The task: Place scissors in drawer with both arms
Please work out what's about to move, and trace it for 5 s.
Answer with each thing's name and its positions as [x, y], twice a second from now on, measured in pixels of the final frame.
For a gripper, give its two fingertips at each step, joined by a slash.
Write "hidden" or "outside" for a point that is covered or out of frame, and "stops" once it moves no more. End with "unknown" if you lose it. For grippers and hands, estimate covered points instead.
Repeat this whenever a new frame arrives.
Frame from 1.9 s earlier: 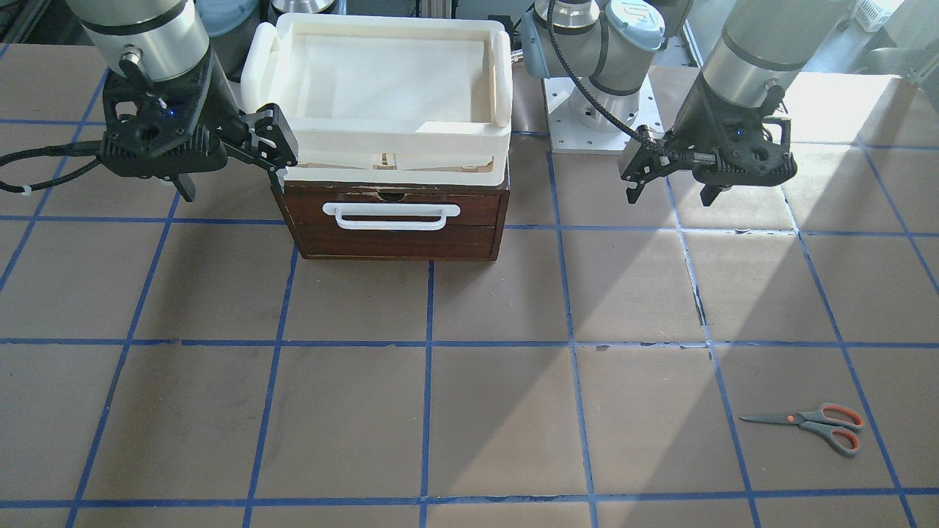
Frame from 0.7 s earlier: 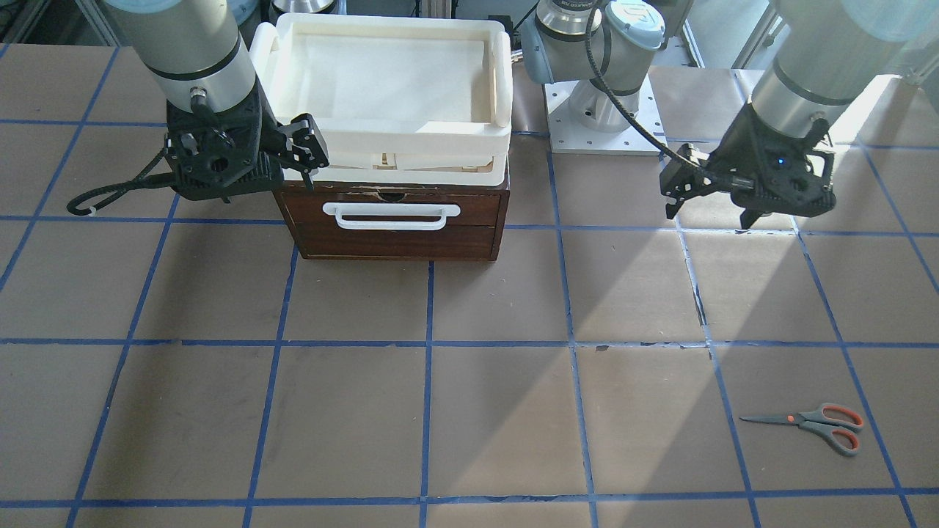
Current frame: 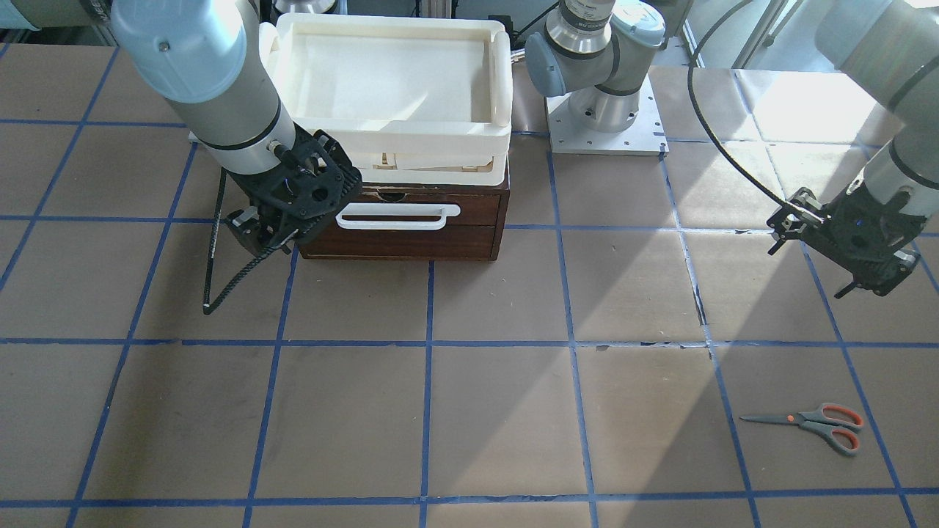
grey and orange scissors: [816, 425] [816, 425] [816, 425] [816, 425] [816, 425] [816, 425] [816, 425] [816, 425] [818, 424] [820, 412] [818, 393]
robot's left gripper: [831, 292]/[770, 253] [841, 336]/[792, 287] [826, 385]/[790, 332] [825, 419]/[800, 366] [824, 448]/[802, 394] [819, 450]/[798, 398] [814, 448]/[795, 398] [808, 442]/[794, 406] [806, 434]/[799, 414] [808, 427]/[800, 407] [813, 399]/[806, 378]
robot's right gripper: [338, 197]/[288, 245] [376, 203]/[352, 259] [379, 208]/[374, 266] [384, 202]/[390, 258] [387, 213]/[394, 268] [386, 216]/[392, 271] [385, 219]/[392, 274] [386, 222]/[393, 276] [386, 225]/[393, 279] [388, 235]/[395, 290] [389, 245]/[398, 299]

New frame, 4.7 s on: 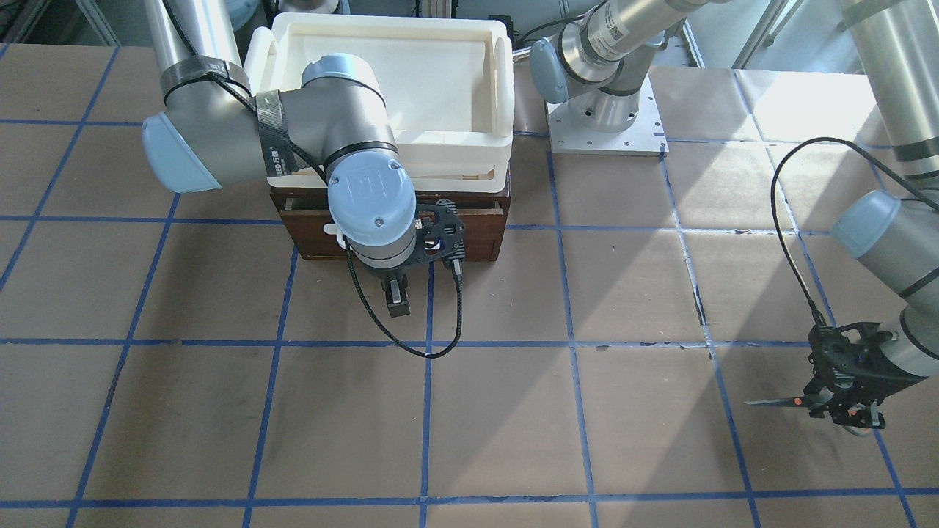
grey and orange scissors: [820, 405] [817, 385] [813, 370] [809, 367] [805, 364] [803, 362] [802, 362] [798, 362] [794, 361] [788, 360] [778, 359]
wooden drawer with white handle: [395, 189] [394, 198] [393, 207] [393, 218] [393, 229] [393, 239] [392, 247] [393, 253] stops
robot's left gripper: [810, 418]/[803, 397] [815, 387]/[808, 365] [805, 381]/[798, 359] [801, 374]/[794, 352] [797, 373]/[791, 351] [795, 373]/[788, 351] [795, 372]/[788, 350] [792, 371]/[786, 349] [783, 372]/[776, 349] [778, 370]/[771, 348] [775, 370]/[769, 348]
robot's right gripper: [388, 240]/[397, 295] [388, 249]/[397, 304] [387, 258]/[396, 313] [386, 275]/[396, 331] [384, 288]/[392, 346] [385, 300]/[393, 358] [383, 311]/[391, 370] [385, 321]/[393, 381] [388, 328]/[395, 388] [377, 330]/[384, 391] [379, 321]/[383, 384]

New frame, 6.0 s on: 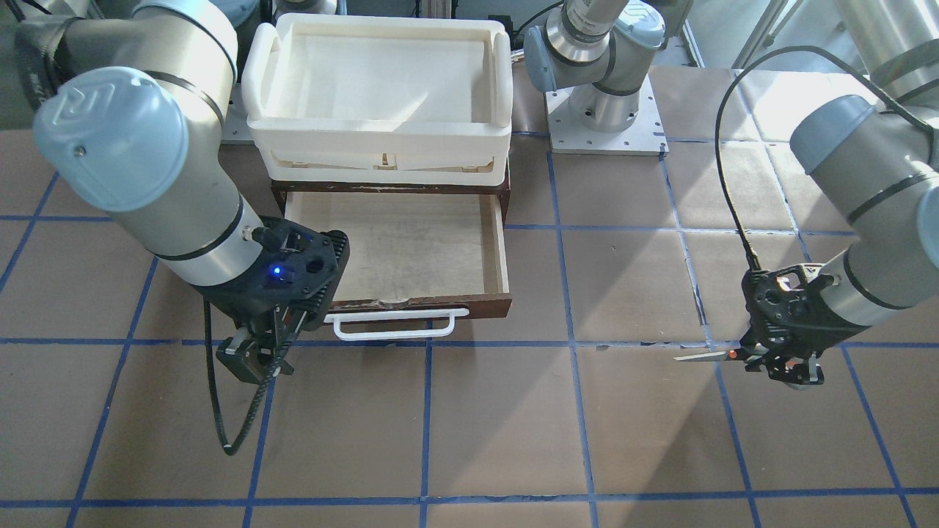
grey and orange scissors: [753, 356] [651, 316] [549, 275] [465, 243] [445, 243] [431, 244] [431, 248] [432, 255] [433, 264] stops
robot's left gripper: [703, 363]/[697, 340] [601, 321]/[597, 298] [504, 277]/[501, 255] [452, 250]/[451, 230] [429, 245]/[429, 225] [424, 255]/[424, 236] [422, 263]/[422, 235] [437, 265]/[419, 214] [523, 261]/[461, 227] [655, 247]/[582, 239] [685, 236]/[613, 235]
robot's right gripper: [286, 277]/[240, 344] [266, 230]/[194, 278] [251, 198]/[165, 223] [252, 189]/[164, 198] [252, 187]/[166, 193] [252, 191]/[166, 196] [252, 190]/[166, 195] [251, 189]/[164, 194] stops

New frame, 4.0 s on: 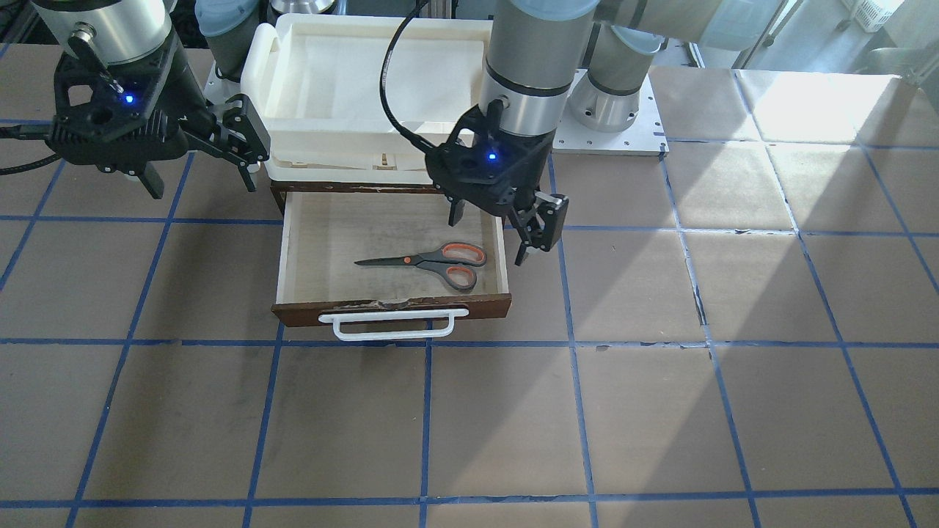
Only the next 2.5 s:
robot's left gripper: [529, 261]/[466, 228] [661, 246]/[587, 239] [684, 236]/[612, 235] [669, 222]/[599, 218] [671, 216]/[602, 213] [682, 216]/[614, 215]
robot's right gripper: [251, 187]/[165, 193] [251, 185]/[164, 190] [251, 182]/[164, 187] [250, 173]/[162, 178] [250, 163]/[161, 168] [253, 152]/[166, 157]

